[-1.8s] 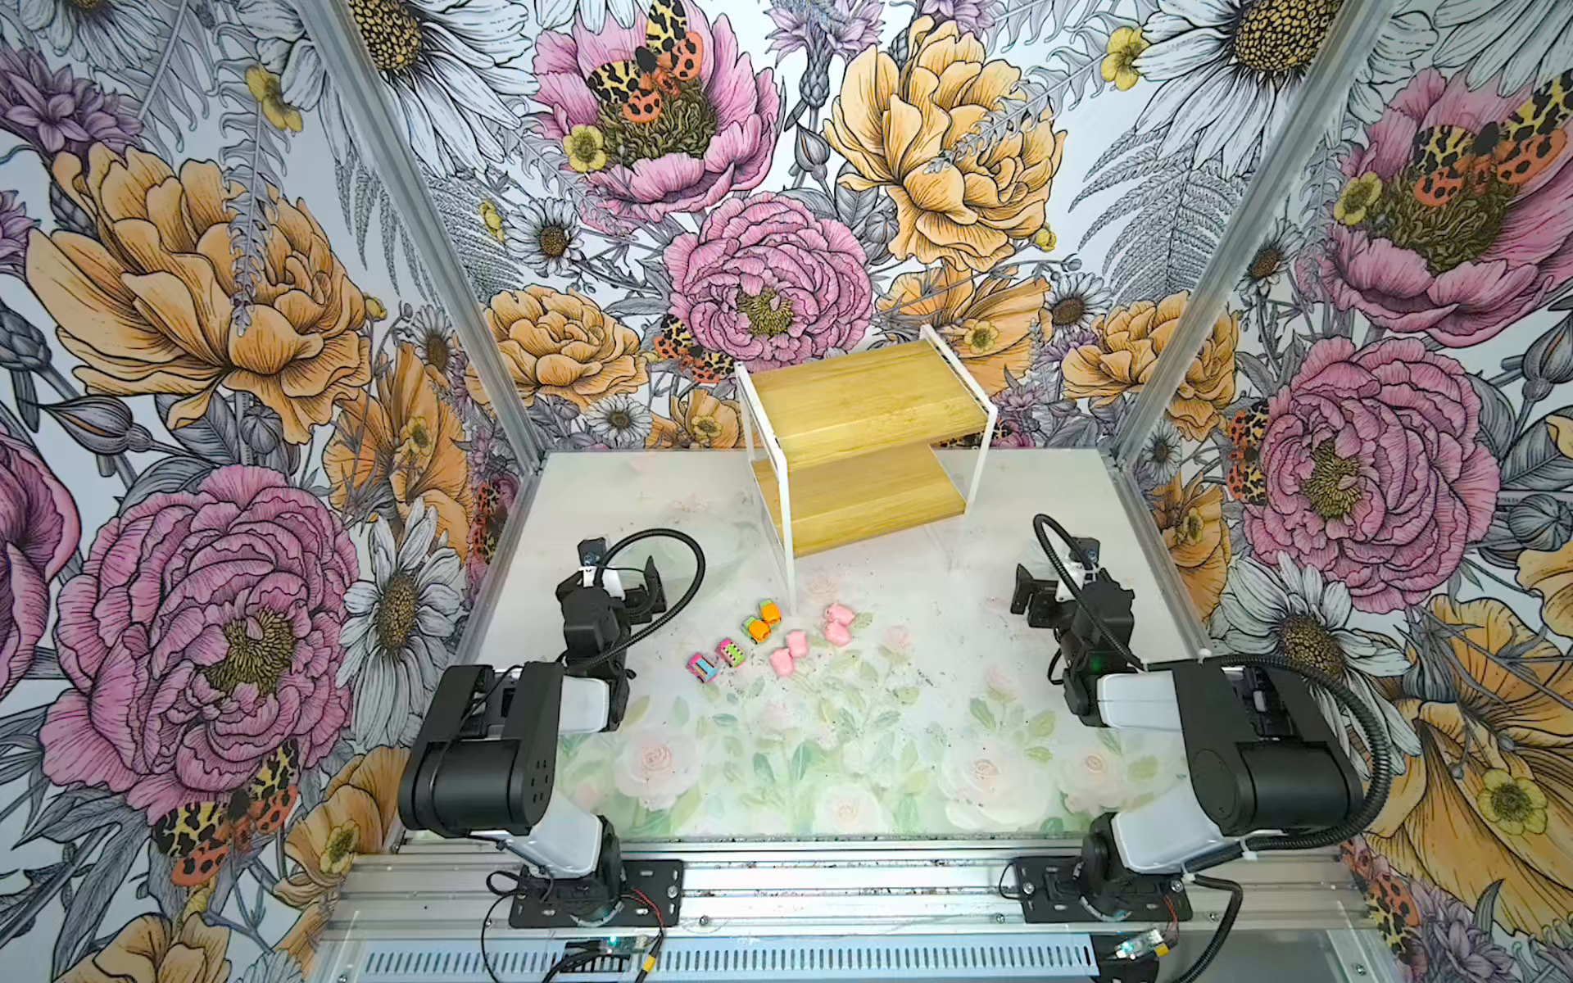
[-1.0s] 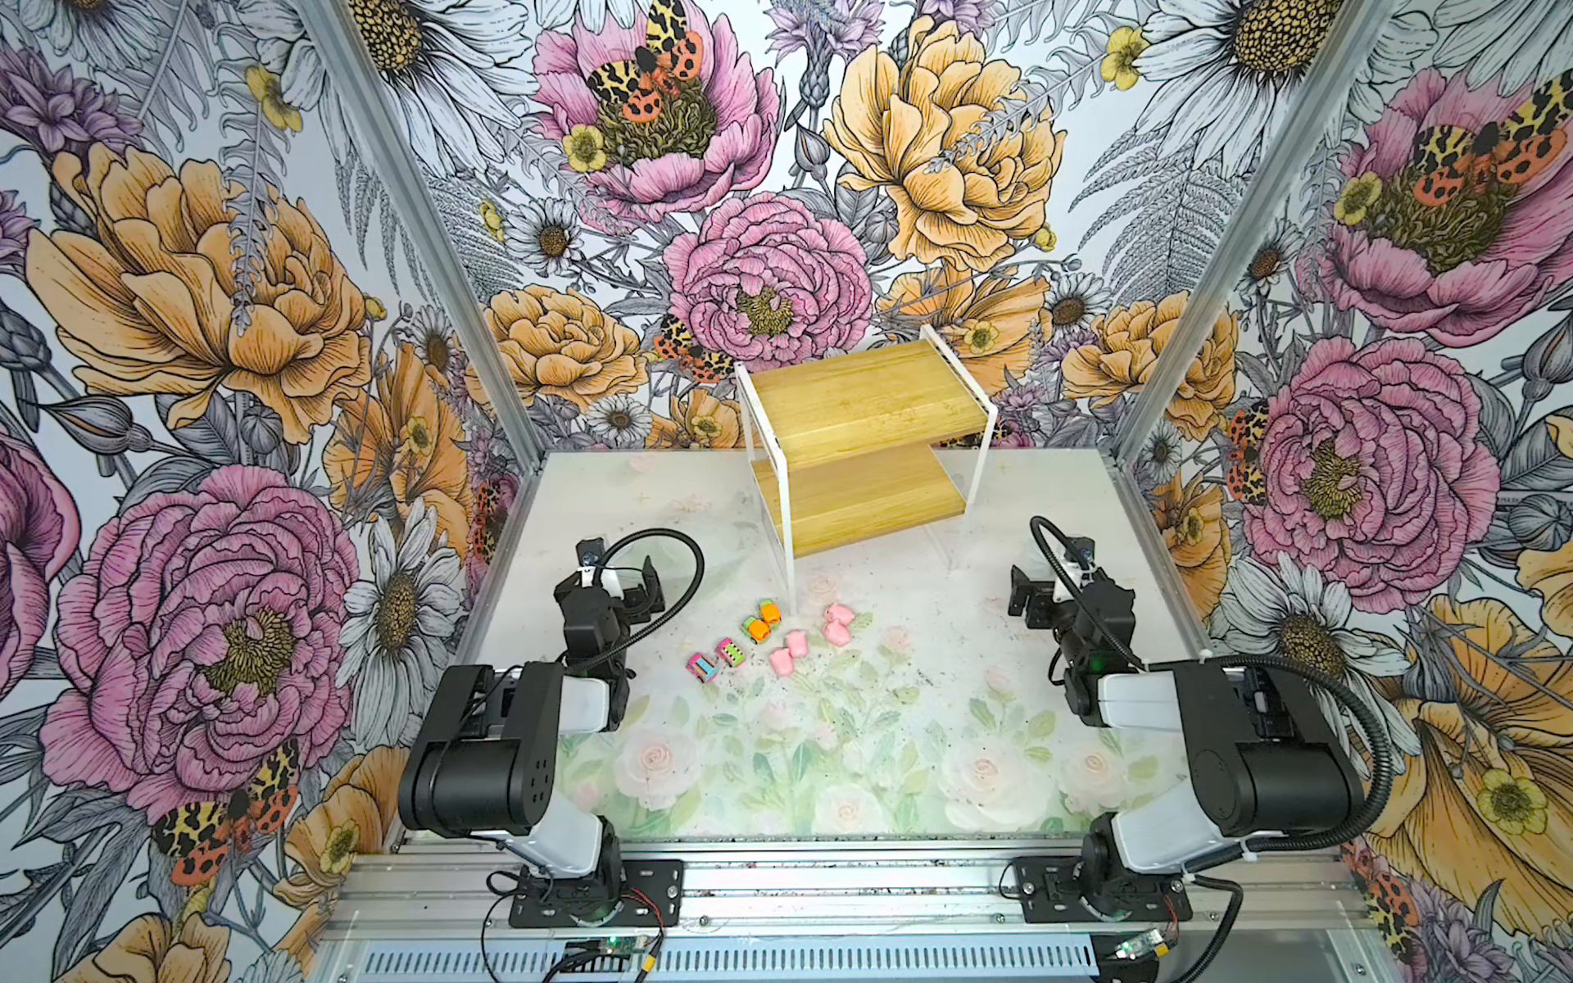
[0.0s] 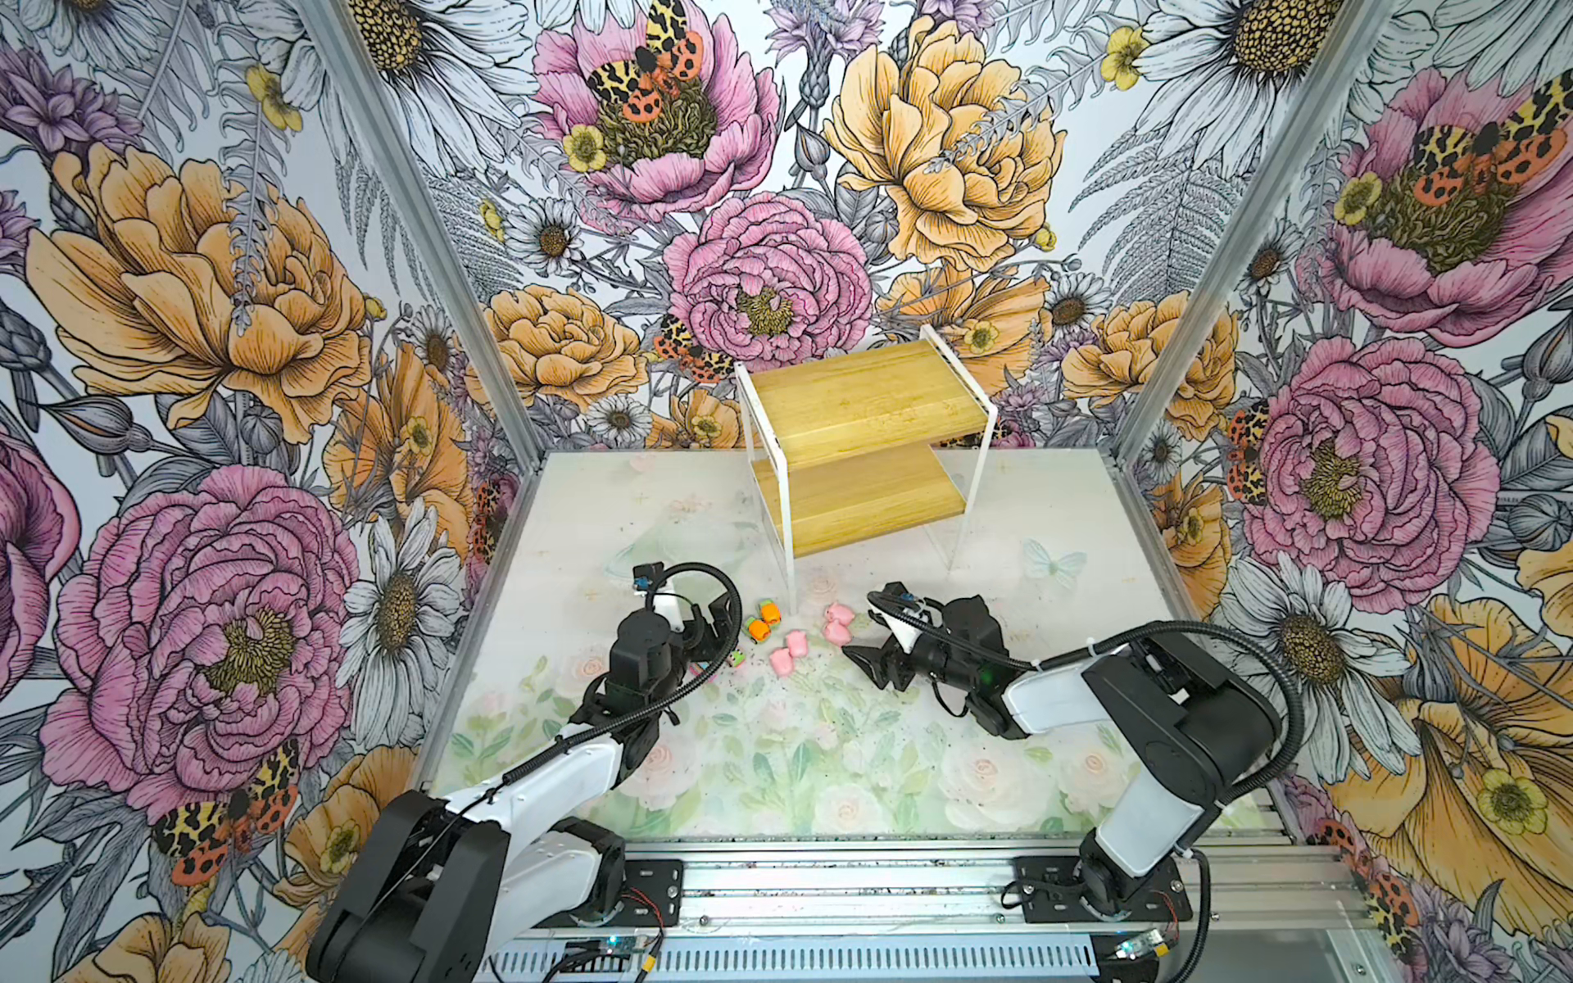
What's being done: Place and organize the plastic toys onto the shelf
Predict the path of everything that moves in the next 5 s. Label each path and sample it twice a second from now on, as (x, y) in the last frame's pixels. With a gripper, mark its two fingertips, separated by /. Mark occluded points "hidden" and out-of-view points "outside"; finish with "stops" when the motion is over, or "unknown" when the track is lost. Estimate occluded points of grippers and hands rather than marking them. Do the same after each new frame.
pink toy pig: (838, 632) (838, 632) (838, 632) (836, 634) (834, 633) (850, 607) (905, 522) (930, 477) (929, 485) stops
right gripper: (841, 649)/(870, 612) (836, 650)/(859, 614) (826, 644)/(848, 614) (822, 648)/(839, 621) (822, 643)/(838, 623) (841, 614)/(856, 601) (897, 530)/(915, 520) (920, 483)/(940, 477) (918, 490)/(939, 485) (908, 491)/(946, 484) (895, 553)/(933, 534)

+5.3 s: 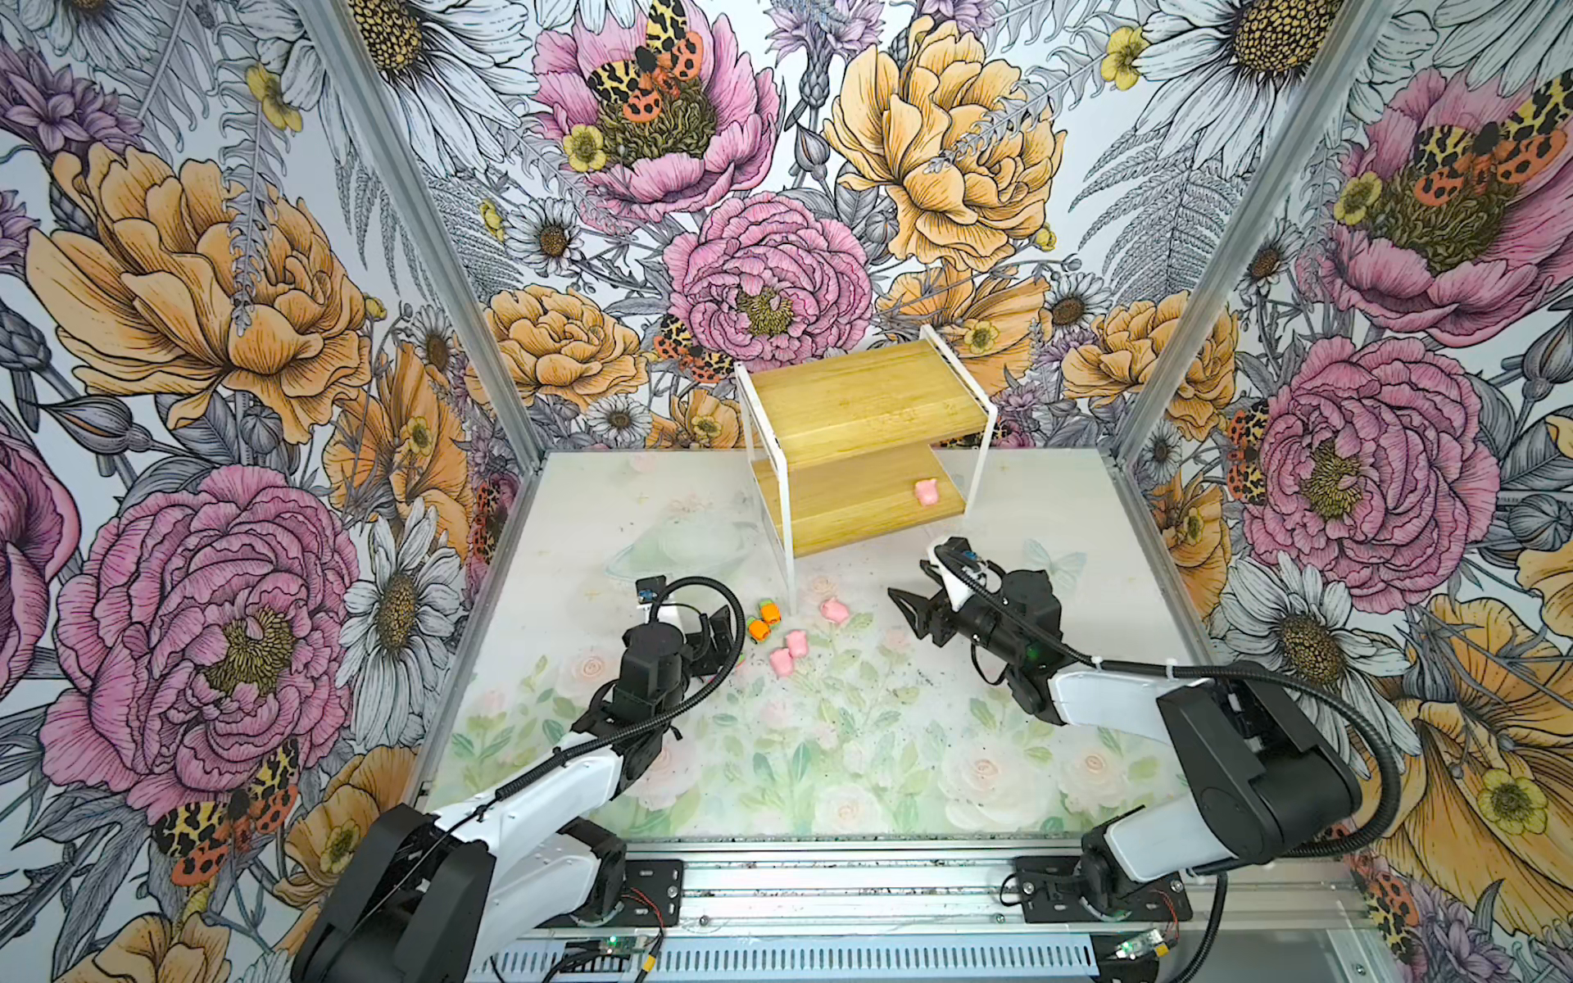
pink toy pig: (836, 609) (836, 609) (836, 609) (836, 609) (835, 609) (832, 609) (830, 610) (834, 609) (862, 560) (892, 502) (898, 495)
right gripper: (887, 592)/(924, 565) (853, 623)/(879, 596) (838, 605)/(860, 582) (823, 622)/(845, 597) (822, 618)/(844, 595) (820, 619)/(841, 597) (819, 621)/(837, 602) (827, 617)/(842, 603) (854, 569)/(873, 556) (883, 508)/(905, 501) (888, 500)/(910, 494)

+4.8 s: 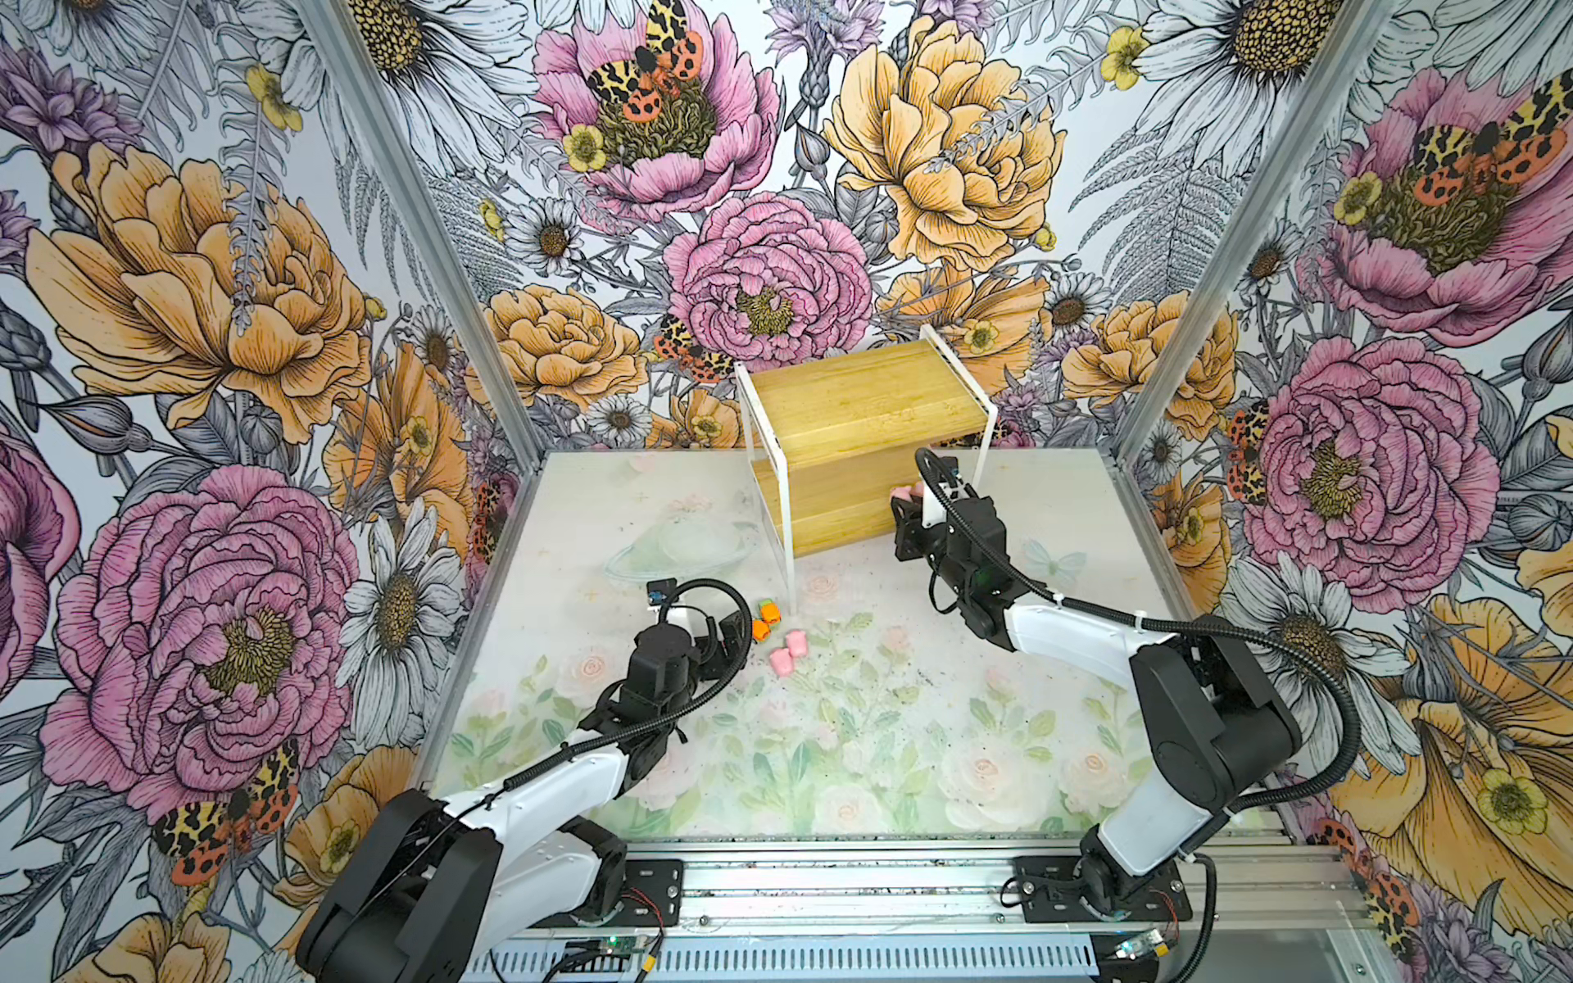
pink toy pig: (796, 644) (796, 644) (796, 644) (796, 644) (796, 644) (796, 644) (796, 644) (796, 644) (794, 638) (794, 640) (835, 590)
right gripper: (892, 499)/(914, 494) (880, 501)/(902, 494) (873, 499)/(909, 491) (878, 546)/(918, 530) (862, 614)/(898, 588) (829, 664)/(858, 635) (801, 658)/(827, 629) (791, 654)/(814, 629) (787, 648)/(805, 629) (789, 648)/(804, 633) (828, 600)/(847, 585)

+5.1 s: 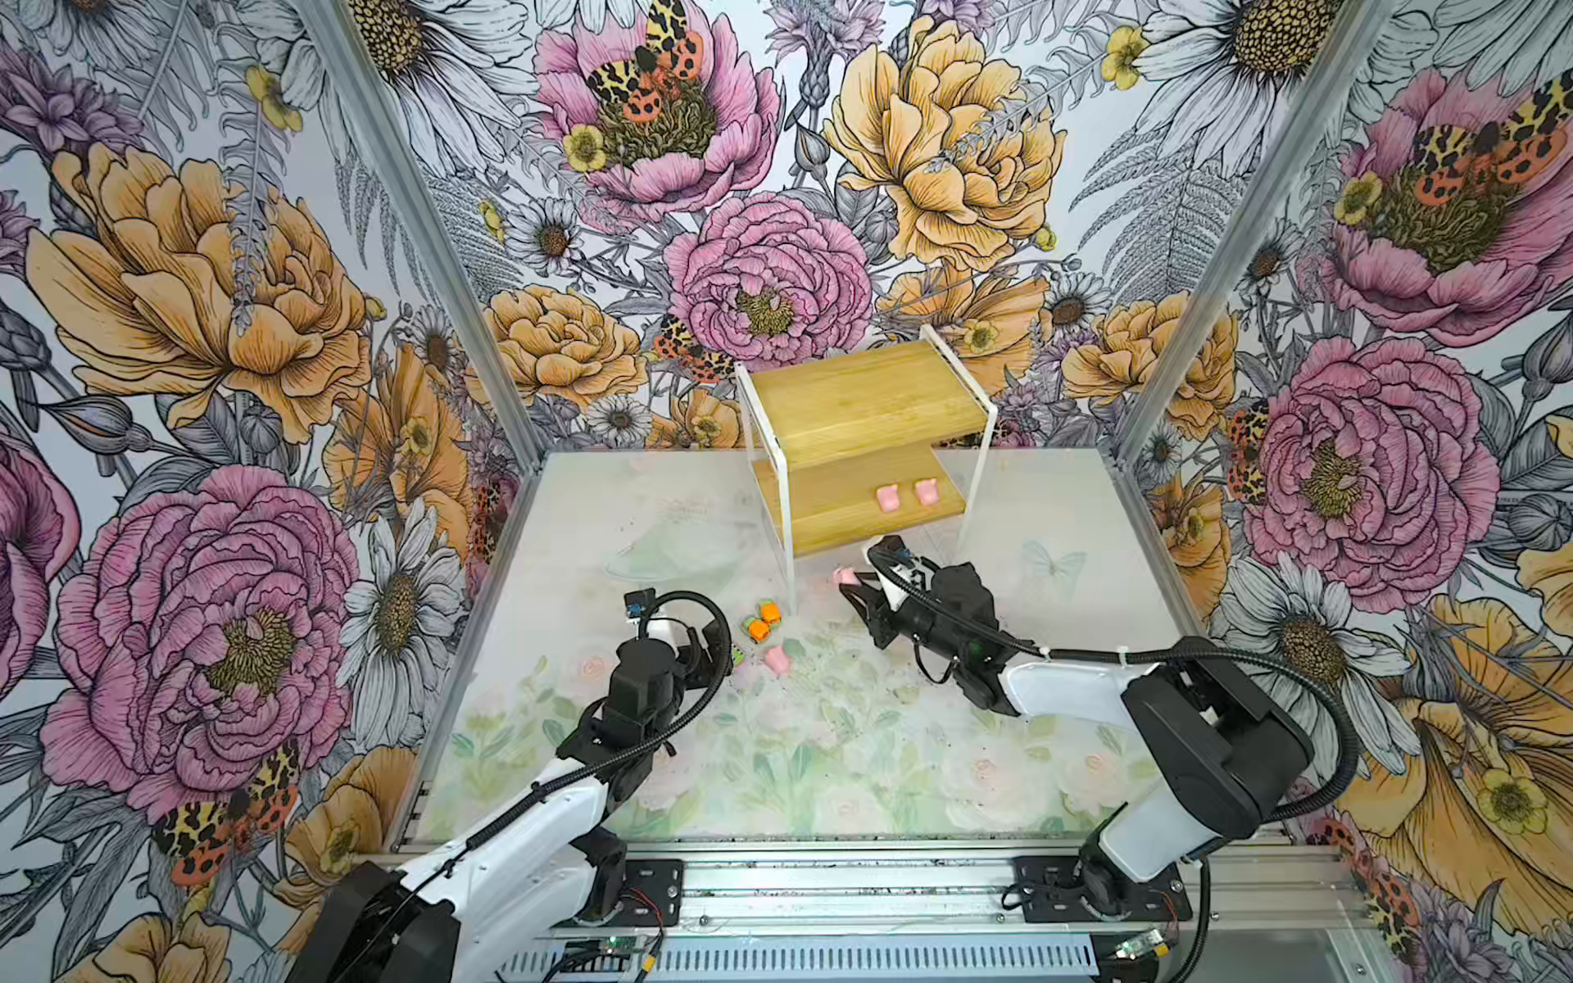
pink toy pig: (845, 578) (858, 504) stops
right gripper: (838, 587)/(858, 573) (848, 514)/(870, 501) (841, 511)/(863, 501) (836, 513)/(864, 501) (842, 534)/(878, 519) (845, 589)/(886, 566) (796, 651)/(827, 623) (769, 678)/(795, 647) (760, 680)/(784, 650) (764, 678)/(782, 653) (782, 655)/(797, 637)

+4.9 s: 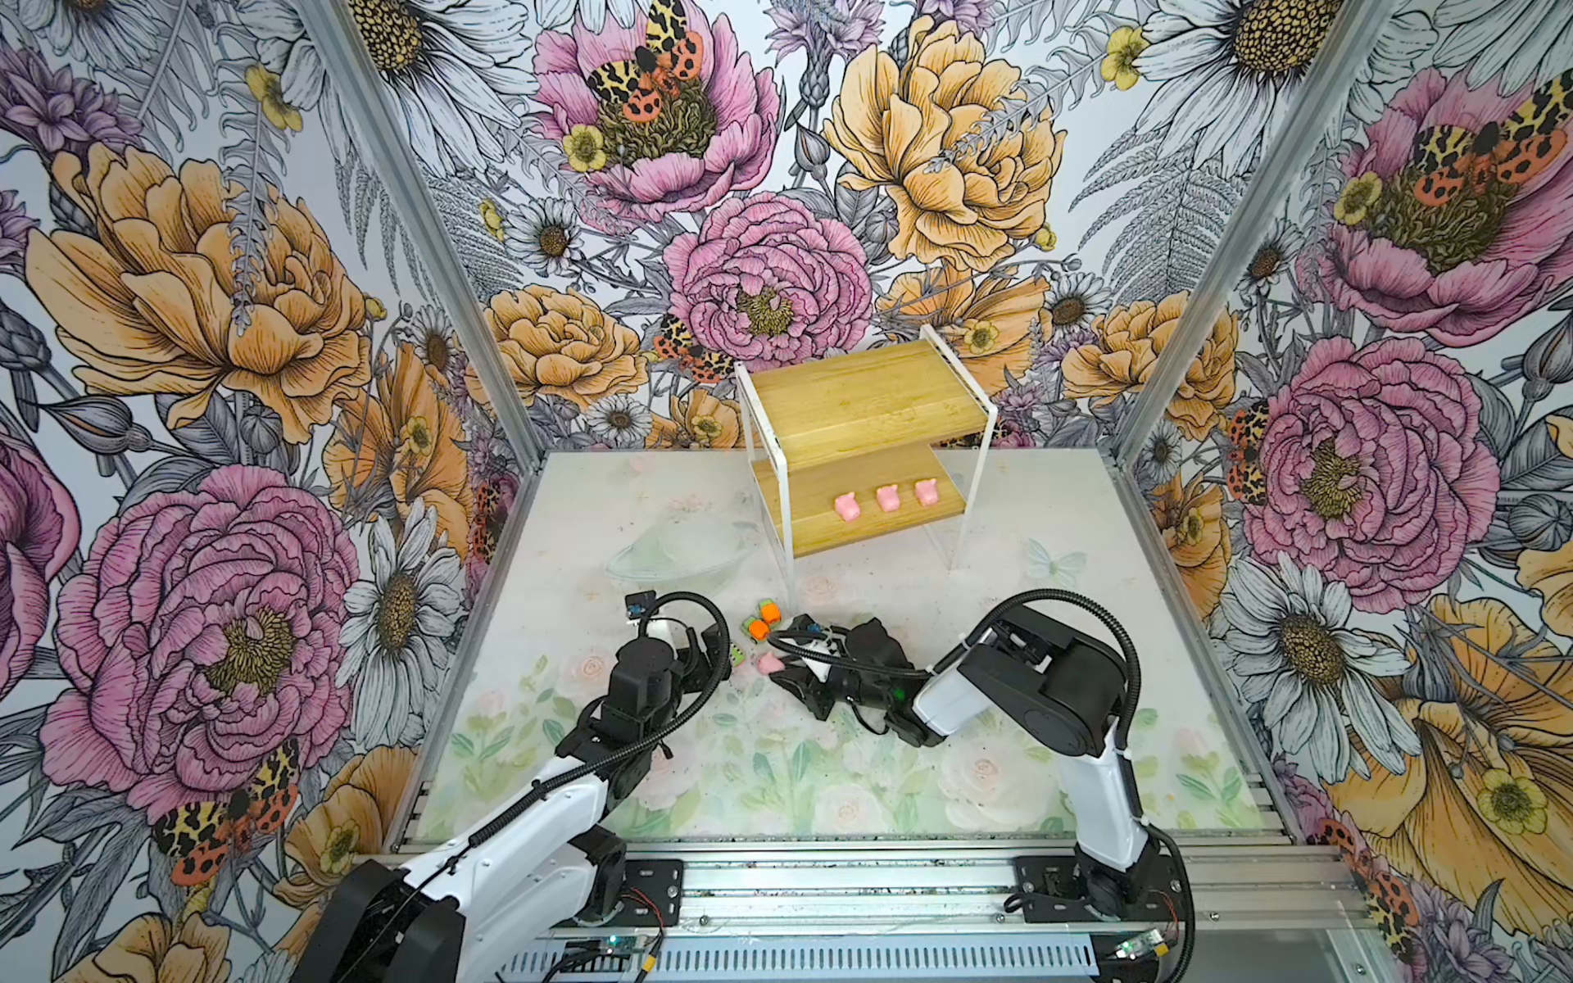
pink toy pig: (769, 664) (828, 582) (828, 506) (814, 512) stops
left gripper: (678, 627)/(720, 619) (678, 627)/(720, 619) (686, 624)/(728, 619) (684, 624)/(726, 618) (683, 624)/(725, 617) (683, 624)/(725, 617) (681, 624)/(723, 617) (676, 624)/(718, 617) (668, 626)/(712, 621) (633, 621)/(683, 614) (620, 621)/(674, 614)
right gripper: (767, 676)/(782, 656) (823, 597)/(841, 582) (821, 519)/(843, 509) (807, 522)/(827, 512) (798, 523)/(821, 514) (796, 529)/(829, 516) (813, 549)/(854, 533) (821, 621)/(857, 597) (799, 670)/(827, 639) (744, 667)/(769, 637) (725, 660)/(747, 635)

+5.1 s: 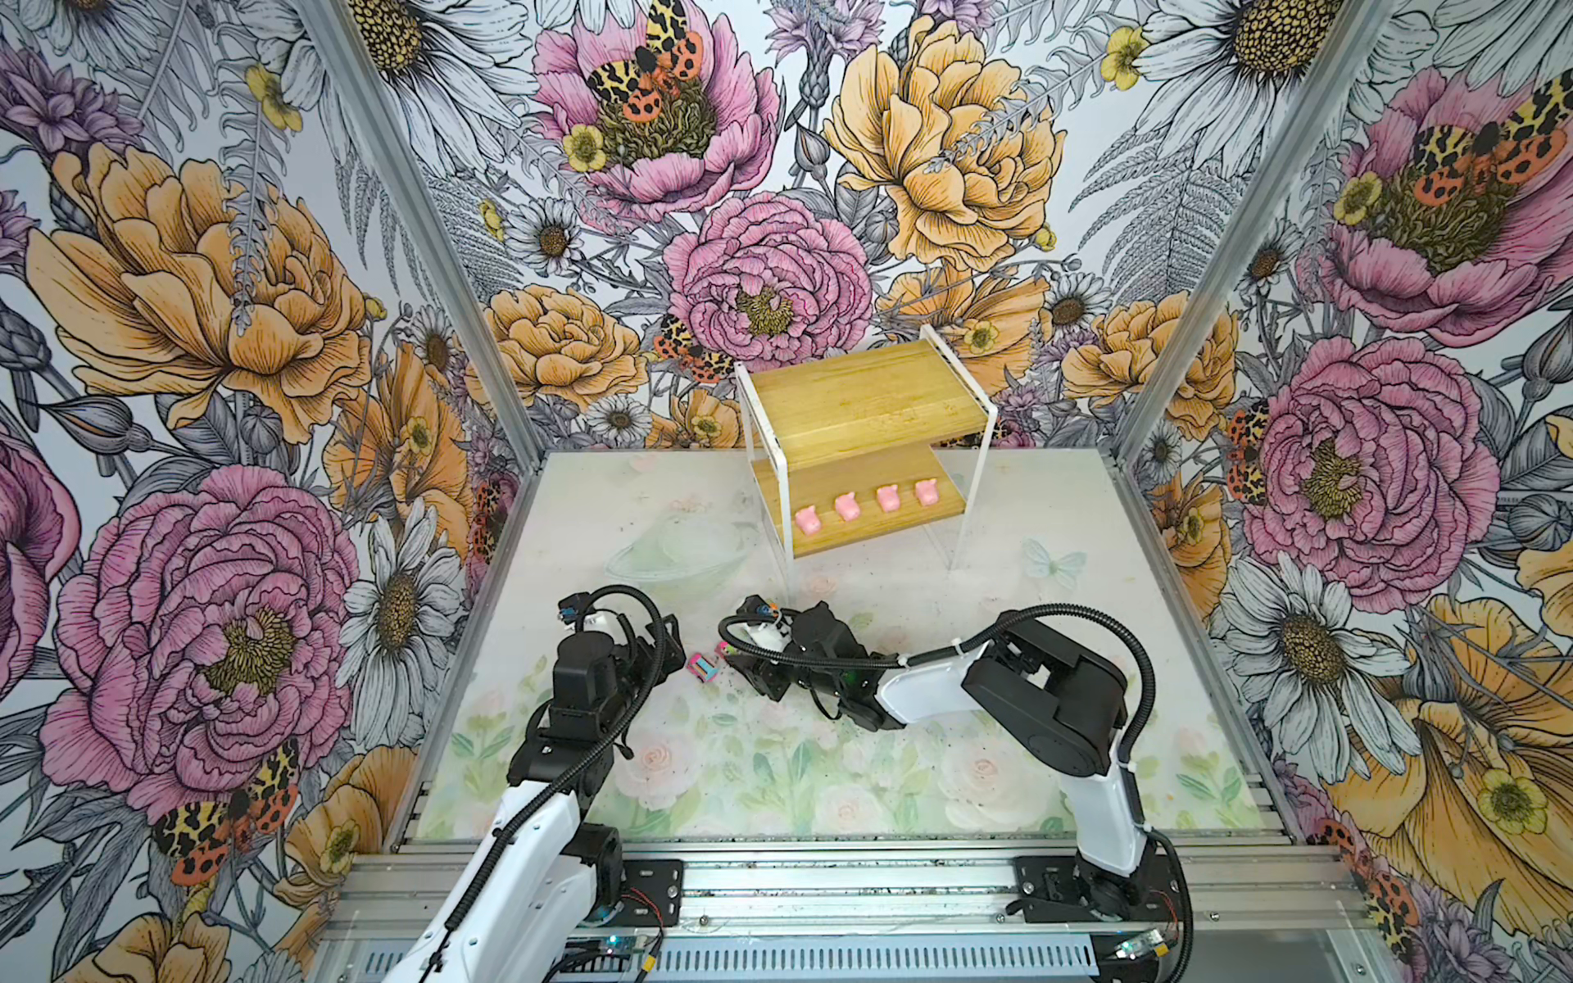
pink and green toy car: (730, 654) (730, 654) (730, 652) (730, 651) (730, 653) (745, 647) (847, 515) (933, 405) (947, 387) stops
right gripper: (723, 659)/(745, 634) (721, 665)/(743, 638) (718, 664)/(738, 641) (720, 664)/(737, 644) (722, 661)/(737, 646) (740, 655)/(754, 640) (836, 526)/(861, 507) (919, 416)/(948, 402) (927, 395)/(963, 383) (919, 394)/(963, 382) (912, 393)/(963, 381)

